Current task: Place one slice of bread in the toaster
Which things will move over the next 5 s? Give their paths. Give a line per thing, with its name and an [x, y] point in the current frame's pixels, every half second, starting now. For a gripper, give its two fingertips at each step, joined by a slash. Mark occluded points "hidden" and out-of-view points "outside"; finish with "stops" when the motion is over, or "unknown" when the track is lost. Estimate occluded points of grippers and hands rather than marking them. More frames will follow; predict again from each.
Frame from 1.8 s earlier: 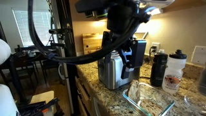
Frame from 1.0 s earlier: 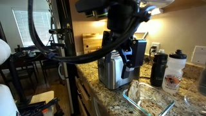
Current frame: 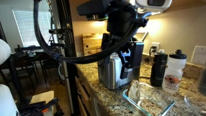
gripper: [123, 78]/[107, 65] [125, 88]/[109, 73] [134, 92]/[116, 78] [135, 87]/[116, 74] [132, 80]/[114, 68] [131, 80]/[113, 69] [130, 82]/[113, 70] [130, 87]/[114, 74] [133, 87]/[118, 75] [136, 89]/[121, 78] [138, 93]/[123, 81]

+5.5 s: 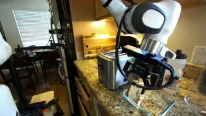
slice of bread: [134, 92] [134, 92] [134, 92] [134, 92] [134, 92] [134, 92] [135, 91] [136, 86] [136, 81] [137, 77] [138, 74]
gripper: [141, 94]/[126, 82] [138, 90]/[124, 80] [138, 90]/[124, 80] [138, 92]/[125, 83] [135, 92]/[128, 87] [133, 90]/[130, 88] [134, 89]/[132, 87] [135, 84]/[133, 83] [136, 79]/[134, 77] [137, 75]/[135, 74] [137, 72]/[134, 71]

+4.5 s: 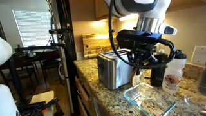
slice of bread: [137, 77] [138, 74] [136, 70] [134, 65] [132, 62] [129, 59] [124, 55] [121, 51] [120, 49] stops
gripper: [137, 75]/[135, 74] [137, 72]/[135, 71] [137, 68]/[134, 67] [133, 63]/[130, 62] [132, 61]/[129, 60] [128, 57]/[126, 57] [123, 54]/[121, 53] [120, 50]/[118, 49] [118, 46]/[116, 46] stops

